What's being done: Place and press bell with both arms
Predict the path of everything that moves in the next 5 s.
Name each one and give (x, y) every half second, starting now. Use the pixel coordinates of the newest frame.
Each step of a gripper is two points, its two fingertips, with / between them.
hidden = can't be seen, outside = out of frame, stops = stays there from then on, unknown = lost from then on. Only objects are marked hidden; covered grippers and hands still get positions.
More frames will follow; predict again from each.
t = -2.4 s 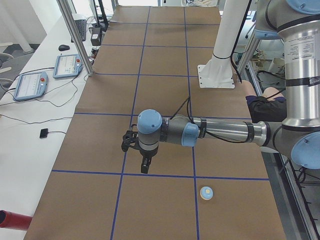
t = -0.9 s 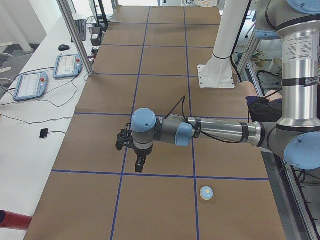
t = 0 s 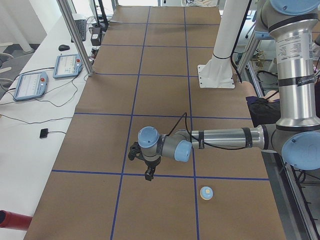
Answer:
small blue and white bell: (206, 193) (206, 193) (206, 193) (206, 193) (206, 193) (206, 192) (206, 191) (206, 189) (202, 175) (189, 153) (171, 128)
robot's left gripper: (152, 178)/(158, 162) (176, 189)/(181, 173) (199, 198)/(202, 182) (207, 201)/(210, 184) (207, 201)/(210, 184) (207, 201)/(209, 185) (208, 201)/(210, 185) (208, 198)/(210, 186) (204, 184)/(206, 173) (190, 161)/(193, 151) (168, 133)/(171, 124)

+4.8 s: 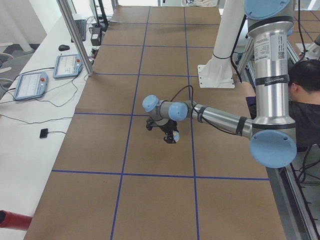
small blue and white bell: (174, 136) (164, 114) (154, 92) (144, 71) (144, 73) (144, 75) stops
robot's left gripper: (175, 143)/(178, 134) (157, 113)/(159, 105) (150, 86)/(151, 80) (146, 76)/(146, 71) (146, 77)/(146, 72) (146, 78)/(146, 73) (144, 75)/(144, 68) (135, 73)/(135, 66) (128, 92)/(131, 82) (122, 120)/(130, 109) (126, 157)/(136, 143)
robot's right gripper: (165, 6)/(164, 1) (165, 6)/(163, 2) (162, 6)/(160, 3) (161, 7)/(158, 3) (160, 7)/(158, 3) (160, 7)/(158, 3) (160, 7)/(157, 3) (155, 8)/(152, 4) (149, 15)/(146, 12) (145, 26)/(143, 22) (143, 44)/(142, 39)

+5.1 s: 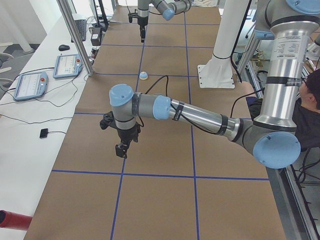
robot's left gripper: (129, 165)/(139, 149) (149, 190)/(157, 172) (166, 194)/(170, 174) (166, 192)/(171, 173) (166, 192)/(170, 172) (166, 192)/(170, 172) (166, 192)/(170, 172) (166, 192)/(170, 172) (164, 188)/(167, 168) (155, 176)/(158, 157) (150, 167)/(153, 150)
robot's right gripper: (143, 48)/(142, 42) (140, 64)/(140, 59) (144, 68)/(144, 68) (143, 71)/(143, 71) (143, 74)/(143, 74) (144, 74)/(144, 74) (144, 74)/(144, 74) (140, 71)/(140, 71) (136, 60)/(136, 55) (135, 38)/(135, 32) (145, 15)/(144, 11)

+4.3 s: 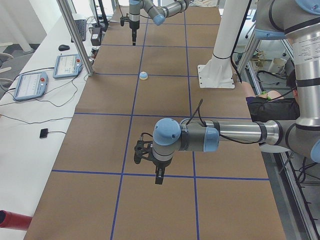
robot's left gripper: (159, 180)/(161, 161) (152, 171)/(155, 152) (148, 164)/(152, 147) (148, 163)/(152, 146) (150, 167)/(154, 149) (151, 172)/(154, 154) (147, 170)/(151, 153) (145, 167)/(150, 149) stops
robot's right gripper: (135, 47)/(135, 42) (140, 23)/(139, 18) (153, 8)/(151, 4) (163, 7)/(161, 2) stops

